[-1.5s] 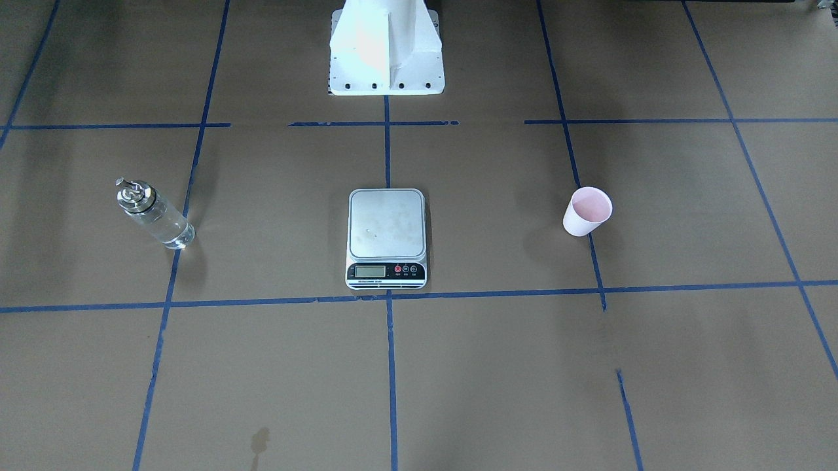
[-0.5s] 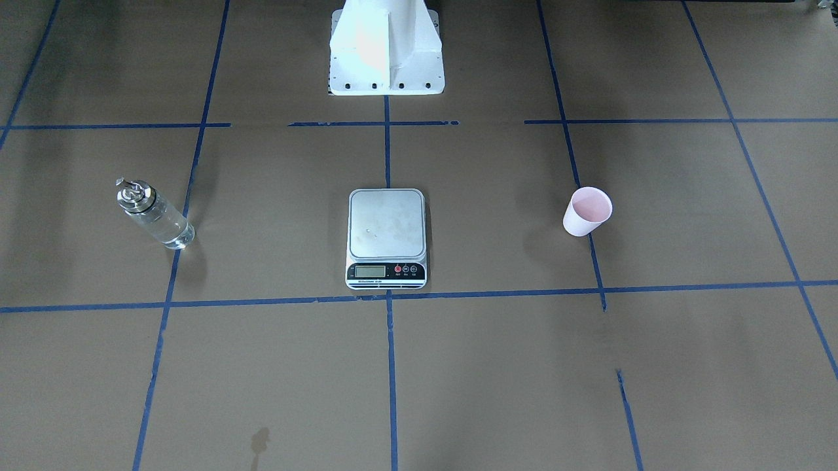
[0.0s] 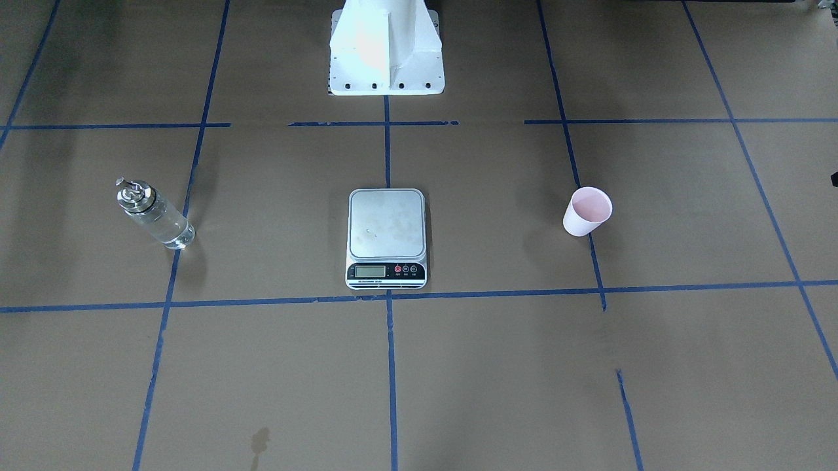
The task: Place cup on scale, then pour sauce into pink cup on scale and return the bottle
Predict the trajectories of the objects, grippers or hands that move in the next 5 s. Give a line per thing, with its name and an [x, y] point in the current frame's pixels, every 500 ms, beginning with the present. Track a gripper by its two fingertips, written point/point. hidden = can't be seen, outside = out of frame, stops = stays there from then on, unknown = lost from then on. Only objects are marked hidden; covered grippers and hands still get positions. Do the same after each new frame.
pink plastic cup: [587, 212] [587, 212] [587, 212] [587, 212] [587, 212] [564, 207] [531, 201] [498, 194] [437, 198] [403, 206] [389, 214]
robot's left gripper: outside/[819, 182] [733, 179]/[686, 167] [666, 200]/[620, 189] [643, 210]/[599, 201] [633, 215]/[594, 206] [622, 220]/[590, 212] [597, 213]/[596, 212] [539, 199]/[537, 198] [451, 195]/[449, 195] [412, 205]/[410, 204] [407, 214]/[405, 214]

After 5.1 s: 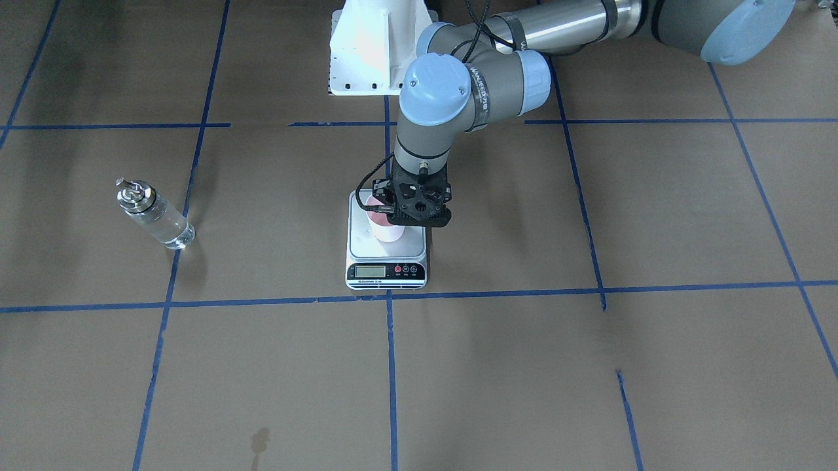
robot's left gripper: [407, 214]/[405, 214] [417, 213]/[392, 212] [440, 191]/[404, 186] [471, 188]/[436, 183] [483, 195]/[447, 191] [517, 209]/[479, 204] [536, 211]/[497, 206] [552, 203]/[512, 198] [554, 199]/[513, 194] stops
robot's right gripper: outside outside outside [67, 197]/[16, 214] [112, 178]/[66, 198] [172, 154]/[129, 173] [204, 164]/[161, 174] [188, 187]/[143, 190] [185, 193]/[137, 194] [195, 196]/[147, 197] [202, 203]/[155, 204]

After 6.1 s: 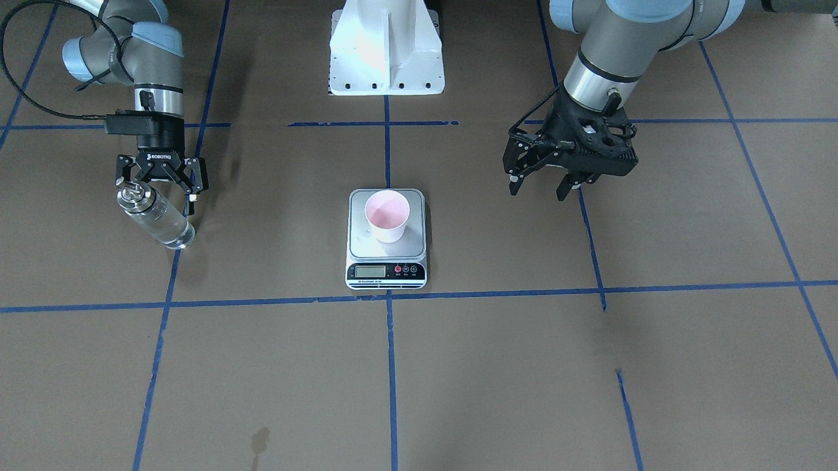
clear glass bottle with metal spout: [156, 215] [156, 215] [156, 215] [157, 215] [161, 216] [165, 218] [196, 215] [245, 210] [268, 206] [281, 203] [289, 203]
robot's left gripper: [557, 196]/[514, 190] [557, 196]/[514, 190] [558, 194]/[514, 189] [558, 193]/[514, 187] [558, 191]/[514, 185] [563, 188]/[519, 182] [581, 182]/[537, 174] [593, 183]/[548, 175] stops
robot's right gripper: [188, 216]/[140, 215] [183, 221]/[134, 219] [188, 228]/[141, 226] [184, 232]/[144, 230] [187, 232]/[154, 231] [184, 237]/[147, 237] [221, 243]/[183, 242] [271, 235]/[232, 235] [298, 226]/[259, 224] stops

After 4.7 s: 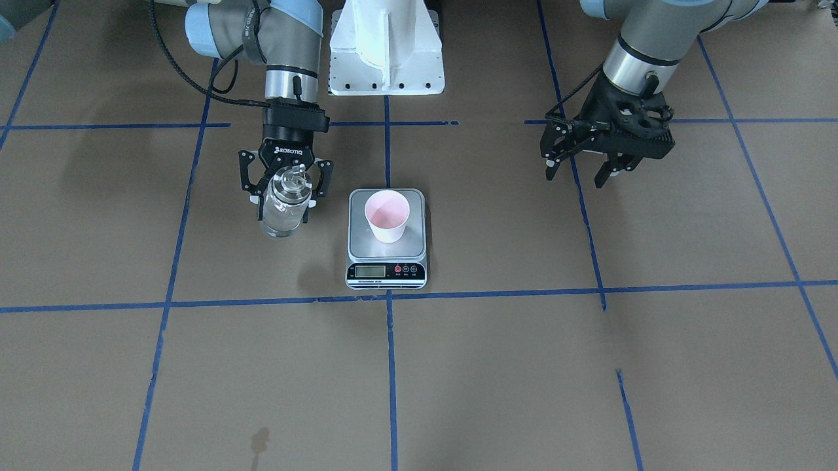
clear glass bottle with metal spout: [287, 201] [291, 205] [295, 208] [298, 211] [302, 212] [306, 213] [305, 214] [303, 215] [300, 215] stops
robot's left gripper: [595, 184]/[550, 176] [602, 185]/[556, 177] [624, 180]/[577, 171] [629, 178]/[582, 168] [630, 178]/[583, 168] [630, 178]/[583, 168] [630, 178]/[583, 168] [630, 176]/[583, 166] stops
robot's right gripper: [301, 223]/[262, 221] [295, 221]/[258, 218] [286, 222]/[252, 215] [296, 232]/[268, 225] [296, 235]/[272, 226] [295, 232]/[276, 222] [294, 233]/[277, 223] [288, 234]/[275, 223] [285, 234]/[275, 222] [277, 234]/[272, 223] [271, 234]/[270, 223]

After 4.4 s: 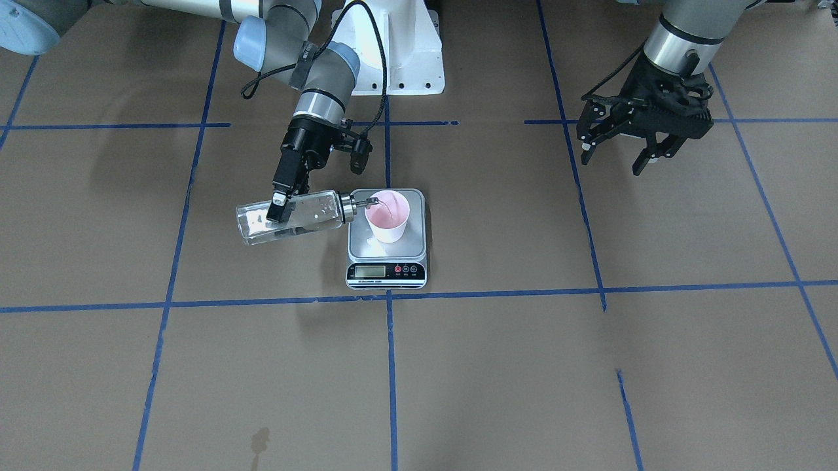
clear glass bottle with metal spout: [297, 216] [296, 215] [295, 215] [293, 215] [297, 214] [296, 213] [292, 212] [288, 212] [253, 213] [226, 218] [201, 223]
robot's right gripper: [278, 234]/[272, 223] [271, 234]/[270, 223] [269, 234]/[270, 223] [272, 234]/[269, 221] [281, 234]/[269, 221] [291, 236]/[269, 225] [302, 236]/[271, 228] [295, 235]/[258, 233] [271, 234]/[233, 236] [255, 238]/[218, 241] [227, 241]/[189, 244]

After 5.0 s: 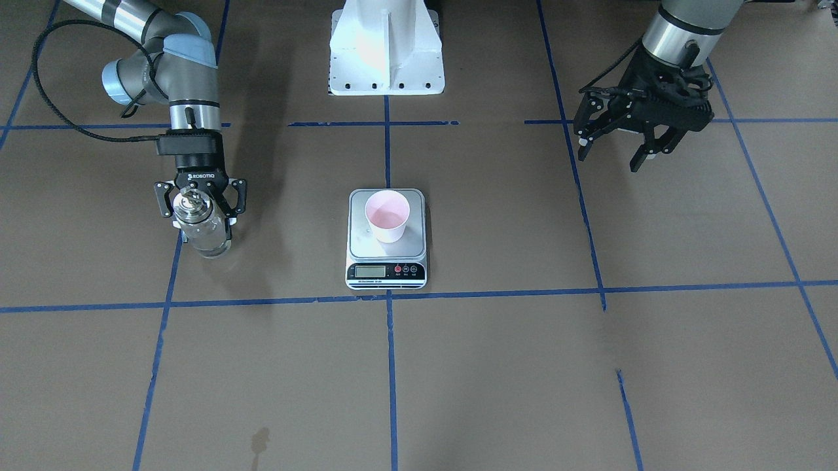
clear glass bottle with metal spout: [202, 222] [188, 225] [173, 228] [164, 231] [165, 231] [170, 229] [178, 230] stops
robot's right gripper: [228, 241]/[191, 243] [212, 245]/[176, 248] [193, 245]/[158, 248] [192, 249]/[157, 252] [194, 249]/[159, 252] [198, 247]/[162, 251] [206, 241]/[160, 246] [209, 237]/[159, 242] [204, 217]/[154, 224] [201, 201]/[151, 209] [183, 183]/[134, 192]

